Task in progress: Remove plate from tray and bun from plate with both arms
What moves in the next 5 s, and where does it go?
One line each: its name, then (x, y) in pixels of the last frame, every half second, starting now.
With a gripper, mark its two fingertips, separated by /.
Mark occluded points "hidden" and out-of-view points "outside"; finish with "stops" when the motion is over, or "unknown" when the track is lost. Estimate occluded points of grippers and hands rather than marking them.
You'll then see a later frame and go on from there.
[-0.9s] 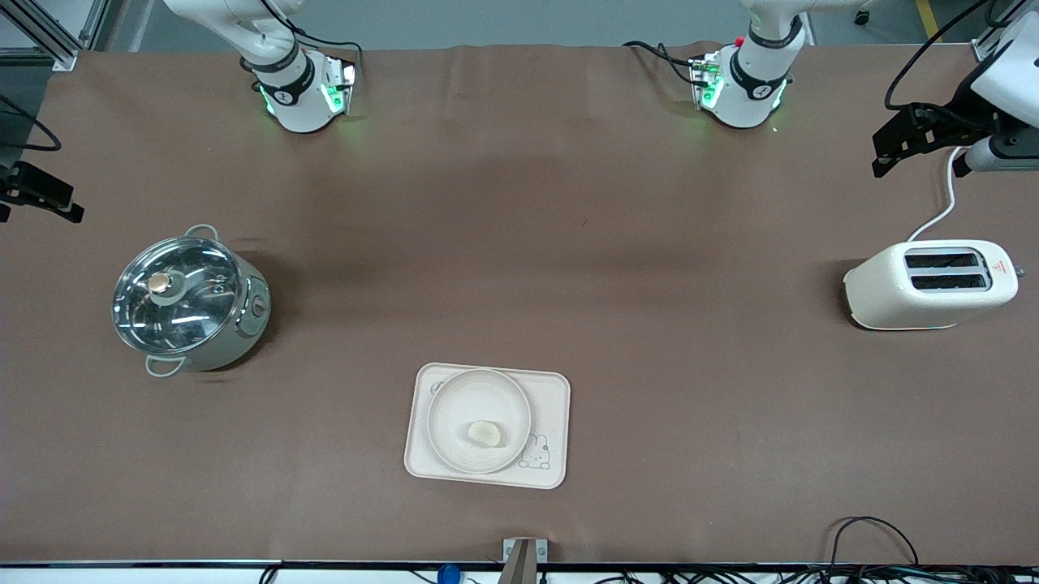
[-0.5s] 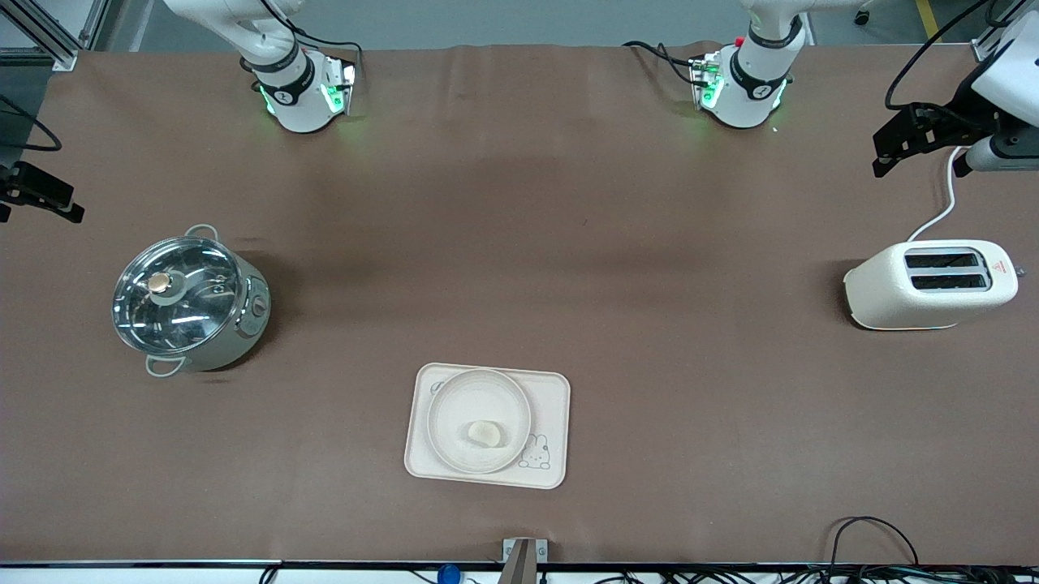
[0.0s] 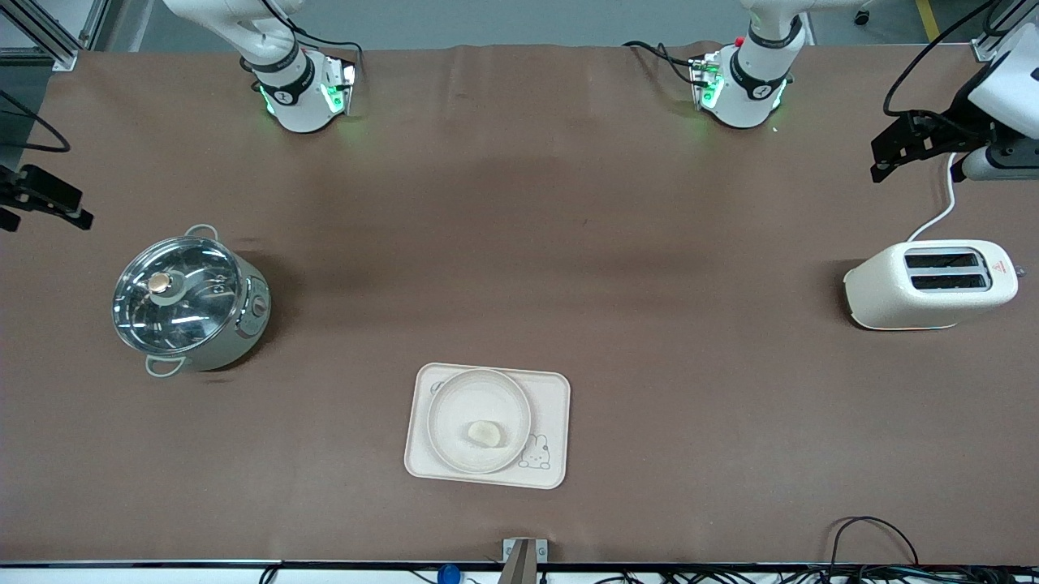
round cream plate: (479, 420) (479, 420) (479, 420) (479, 420) (482, 420) (503, 404) (536, 356) (522, 332) (508, 308) stops
small pale bun: (484, 433) (484, 433) (484, 433) (484, 433) (487, 433) (510, 416) (546, 367) (531, 342) (517, 317) hidden hidden
robot's left gripper: (876, 178)/(949, 177) (870, 190)/(942, 189) (858, 216)/(926, 216) (841, 240)/(906, 239) (833, 257)/(896, 256) (834, 262)/(897, 260) (835, 263)/(897, 261) (786, 279)/(844, 270) (661, 306)/(711, 289) (576, 316)/(615, 290) (514, 322)/(543, 291)
robot's right gripper: (21, 227)/(90, 225) (210, 354)/(260, 353) (366, 391)/(407, 401) (412, 403)/(442, 409) (425, 412)/(432, 413) (456, 402)/(458, 402) (485, 340)/(487, 340) (455, 309)/(457, 308) (451, 303)/(462, 303) (418, 310)/(458, 310) (247, 334)/(297, 333)

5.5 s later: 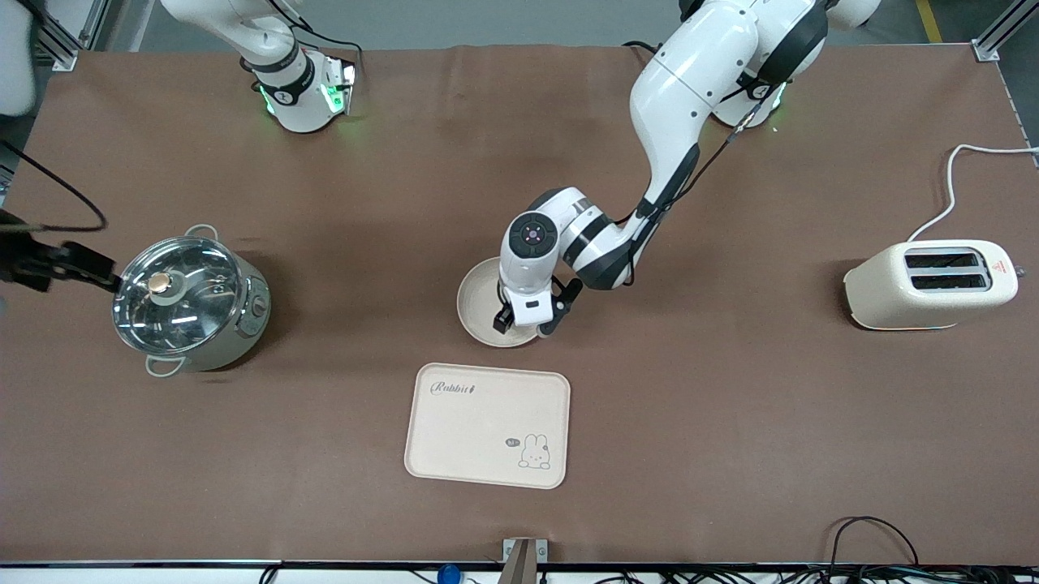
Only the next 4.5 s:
robot's left gripper: (504, 325)/(526, 294) (506, 318)/(513, 309) (534, 323)/(541, 313) (669, 345)/(677, 334) (711, 348)/(721, 337) (714, 353)/(728, 336) (730, 380)/(760, 344) (788, 357)/(839, 330) (866, 253)/(940, 245) (879, 181)/(955, 182)
robot's right gripper: (46, 284)/(112, 285) outside/(56, 229) outside/(68, 227) outside/(68, 227) (2, 227)/(71, 228) (42, 227)/(106, 227) (23, 220)/(94, 220) stops

